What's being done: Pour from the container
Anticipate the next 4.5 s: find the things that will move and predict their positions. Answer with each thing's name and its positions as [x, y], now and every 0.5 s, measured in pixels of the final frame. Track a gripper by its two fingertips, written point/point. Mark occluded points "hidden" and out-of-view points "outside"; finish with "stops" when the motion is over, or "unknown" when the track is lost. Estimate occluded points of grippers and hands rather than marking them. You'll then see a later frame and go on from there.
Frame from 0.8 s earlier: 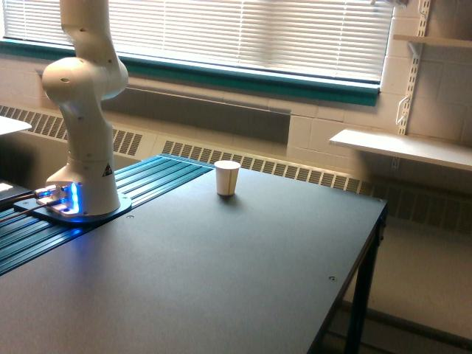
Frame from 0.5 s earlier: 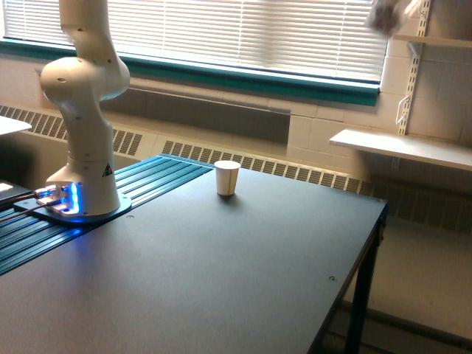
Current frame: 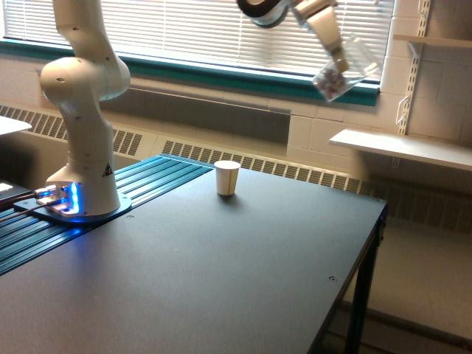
clear plastic cup: [346, 69] [305, 76] [284, 87] [259, 94] [237, 103] [226, 109] [218, 112] [215, 116] [213, 121] [212, 125]
small wrapped candies: [332, 82] [295, 88] [273, 97] [251, 100] [234, 108] [224, 113] [215, 117] [218, 127] [224, 140] [228, 150]
gripper: [347, 70]/[347, 70] [305, 79]/[305, 79] [282, 91]/[283, 90] [259, 96]/[260, 95] [236, 105]/[237, 103] [225, 110]/[226, 108] [218, 113]/[219, 111] [209, 116]/[210, 115] [210, 122]/[211, 121] [211, 125]/[212, 123]

